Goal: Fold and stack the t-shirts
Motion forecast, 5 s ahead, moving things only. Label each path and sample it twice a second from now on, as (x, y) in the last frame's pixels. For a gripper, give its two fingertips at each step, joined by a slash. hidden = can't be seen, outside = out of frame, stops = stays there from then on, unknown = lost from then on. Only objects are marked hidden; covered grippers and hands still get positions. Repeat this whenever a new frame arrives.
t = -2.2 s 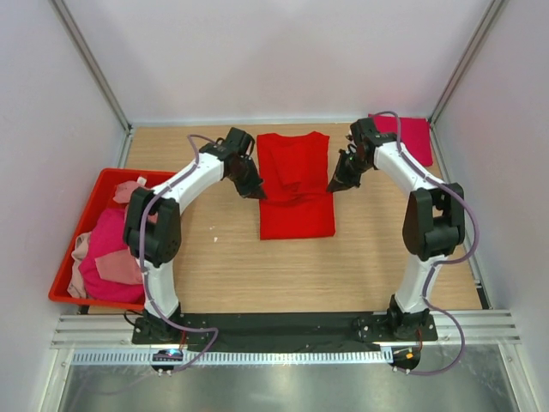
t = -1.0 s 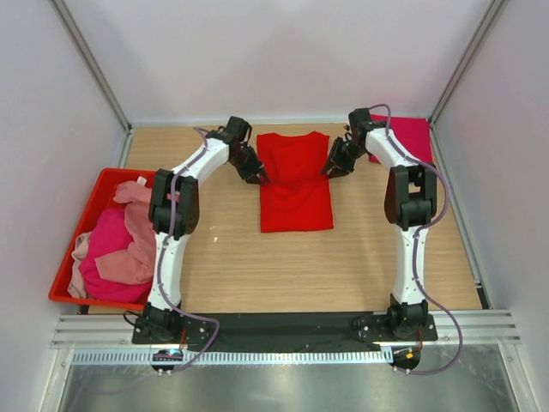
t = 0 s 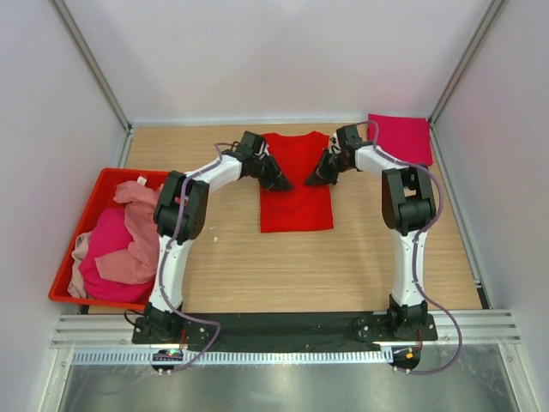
red t-shirt: (295, 183) (299, 177) (300, 174) (300, 176) (296, 183) (295, 186) (295, 186) (293, 185) (292, 185) (292, 185) (291, 197)
robot's left gripper: (291, 189)/(292, 187) (284, 176)/(285, 174) (279, 173)/(281, 171) (285, 207)/(288, 205) (281, 219)/(283, 218) (282, 236)/(284, 235) (286, 212)/(289, 210) (271, 202)/(273, 200) (270, 193)/(273, 190) (266, 188)/(269, 185) (264, 197)/(266, 195)
robot's right gripper: (306, 184)/(306, 184) (315, 175)/(315, 175) (321, 165)/(321, 166) (309, 205)/(309, 205) (313, 205)/(313, 205) (321, 233)/(321, 233) (319, 199)/(319, 199) (319, 187)/(319, 187) (320, 174)/(320, 174) (316, 176)/(316, 176) (319, 186)/(319, 186)

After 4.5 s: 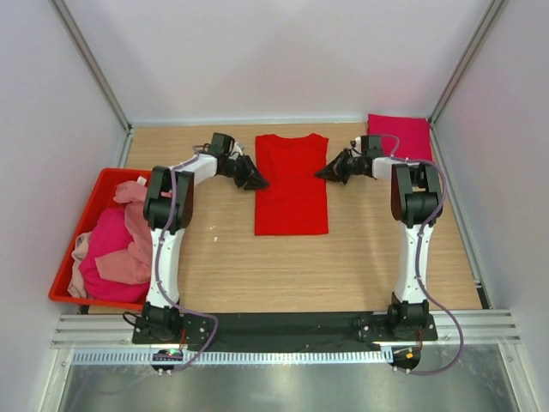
red t-shirt: (292, 185) (291, 197) (293, 224) (293, 230) stops
robot's left gripper: (266, 188)/(269, 185) (264, 197)/(266, 195) (265, 229)/(267, 227) (254, 227)/(264, 222) (238, 261)/(254, 254) (246, 274)/(260, 266) (257, 276)/(268, 269) (261, 276)/(269, 270) (262, 275)/(269, 270) (258, 271)/(266, 267) (265, 269)/(265, 269)
robot's right gripper: (316, 176)/(316, 176) (319, 186)/(319, 186) (319, 216)/(319, 216) (336, 209)/(339, 211) (330, 253)/(344, 259) (328, 264)/(339, 268) (328, 269)/(338, 273) (325, 268)/(333, 271) (324, 268)/(330, 271) (323, 268)/(330, 271) (322, 270)/(322, 270)

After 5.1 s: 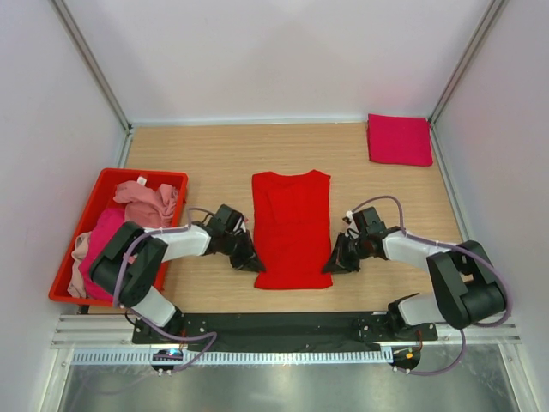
red t-shirt: (293, 231) (290, 232) (290, 224) (290, 209) (290, 200) (290, 191) (292, 184) (293, 181) (293, 177) (295, 171) (298, 166)
robot's left gripper: (263, 270)/(264, 269) (256, 273)/(256, 273) (262, 249)/(262, 248) (264, 214)/(264, 214) (265, 196)/(265, 196) (267, 179)/(267, 179) (262, 170)/(269, 161) (251, 166)/(259, 156) (265, 177)/(272, 169) (273, 163)/(277, 155) (272, 155)/(276, 147)
robot's right gripper: (323, 272)/(323, 272) (323, 275)/(323, 275) (319, 253)/(319, 253) (320, 215)/(320, 215) (317, 193)/(317, 193) (313, 177)/(313, 177) (320, 153)/(324, 163) (325, 151)/(333, 159) (302, 161)/(305, 164) (308, 150)/(309, 152) (311, 142)/(313, 146)

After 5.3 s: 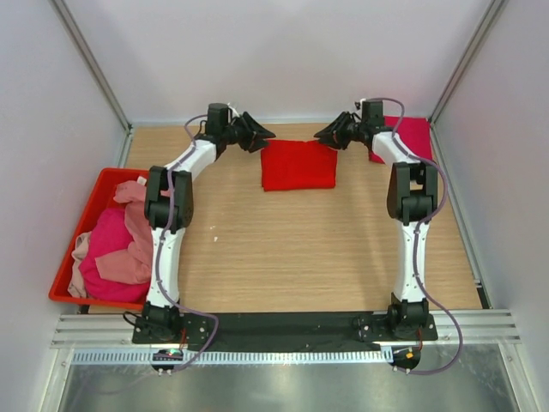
red t-shirt: (298, 166) (299, 168) (294, 199) (300, 215) stops
robot's left gripper: (271, 144)/(275, 137) (276, 179)/(279, 174) (264, 212)/(268, 208) (253, 203)/(261, 198) (280, 240)/(282, 238) (270, 237)/(278, 232) (253, 215)/(264, 208) (249, 215)/(262, 208) (245, 222)/(257, 215) (240, 222)/(252, 215) (235, 224)/(246, 216)
robot's right gripper: (314, 138)/(317, 142) (311, 183)/(311, 183) (311, 211)/(311, 211) (323, 205)/(325, 207) (317, 250)/(317, 250) (320, 223)/(320, 223) (326, 248)/(328, 249) (326, 183)/(348, 192) (313, 190)/(338, 195) (313, 191)/(338, 195) (312, 195)/(336, 199)

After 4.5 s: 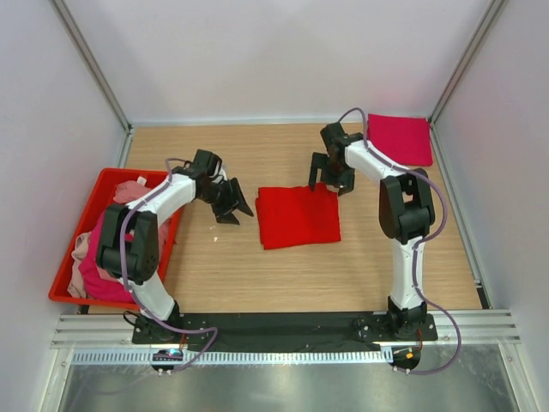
red t-shirt: (298, 216) (298, 216) (295, 216) (295, 216) (295, 216) (295, 216) (293, 217) (298, 214) (309, 209) (331, 191) (353, 163)
robot's left gripper: (240, 222)/(252, 215) (234, 224)/(246, 215) (231, 226)/(242, 217) (232, 226)/(243, 217) (233, 228)/(243, 219) (232, 229)/(243, 220) (232, 229)/(243, 219) (228, 230)/(239, 221) (220, 252)/(231, 241) (217, 257)/(229, 247) (219, 251)/(232, 242)
robot's right gripper: (313, 191)/(338, 195) (312, 195)/(336, 199) (315, 192)/(326, 195) (313, 190)/(336, 195) (311, 186)/(334, 189) (305, 189)/(327, 191) (310, 194)/(313, 194) (313, 191)/(315, 192) (326, 185)/(328, 186) (345, 164)/(347, 165) (362, 137)/(364, 138)

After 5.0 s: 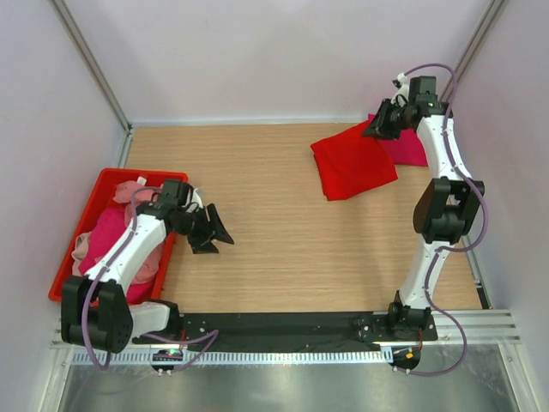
red t-shirt: (353, 162) (367, 147) (376, 135) (385, 130) (390, 130) (394, 131) (396, 133) (397, 134) (400, 131) stops
robot's left gripper: (219, 250)/(232, 242) (225, 245)/(237, 237) (229, 242)/(241, 234) (231, 242)/(242, 234) stops
robot's right gripper: (364, 135)/(366, 136) (377, 121)/(379, 122) (385, 106)/(387, 107) (395, 102)/(397, 104) (398, 103)/(400, 105) (407, 103)/(409, 104) (410, 110)/(412, 112) (414, 109)/(415, 110) (417, 104)/(419, 105) (418, 102)/(420, 104) (414, 105)/(416, 107)

